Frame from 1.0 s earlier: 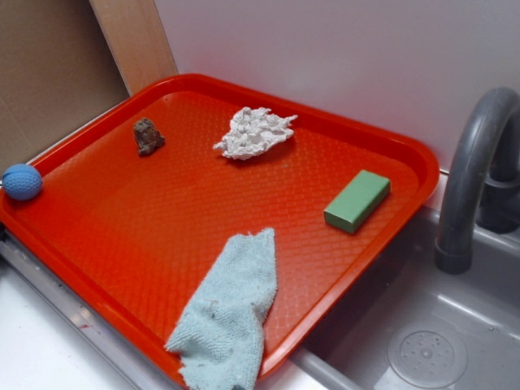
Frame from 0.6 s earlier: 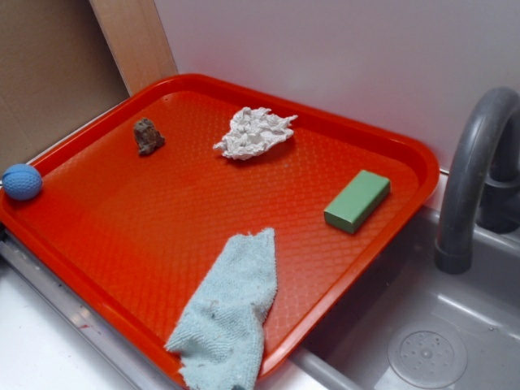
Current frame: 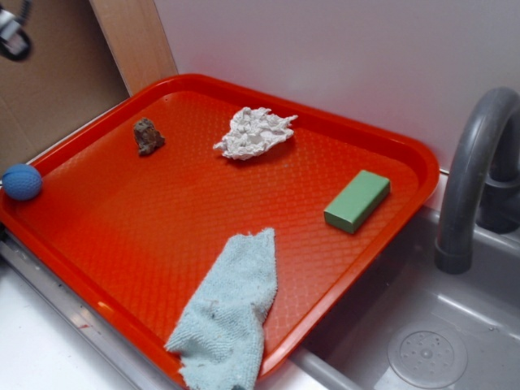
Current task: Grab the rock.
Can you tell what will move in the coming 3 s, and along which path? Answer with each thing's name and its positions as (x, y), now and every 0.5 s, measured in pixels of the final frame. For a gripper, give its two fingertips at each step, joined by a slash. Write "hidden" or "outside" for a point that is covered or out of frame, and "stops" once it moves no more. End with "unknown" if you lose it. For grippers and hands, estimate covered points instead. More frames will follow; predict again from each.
brown rock: (148, 136) (148, 136) (148, 136) (145, 137) (132, 117) (118, 59) (104, 1)
robot's right gripper: outside/(22, 51) (101, 88)/(129, 103) (146, 123)/(171, 143) (153, 129)/(171, 146) (141, 133)/(157, 147) (141, 86)/(163, 94) outside

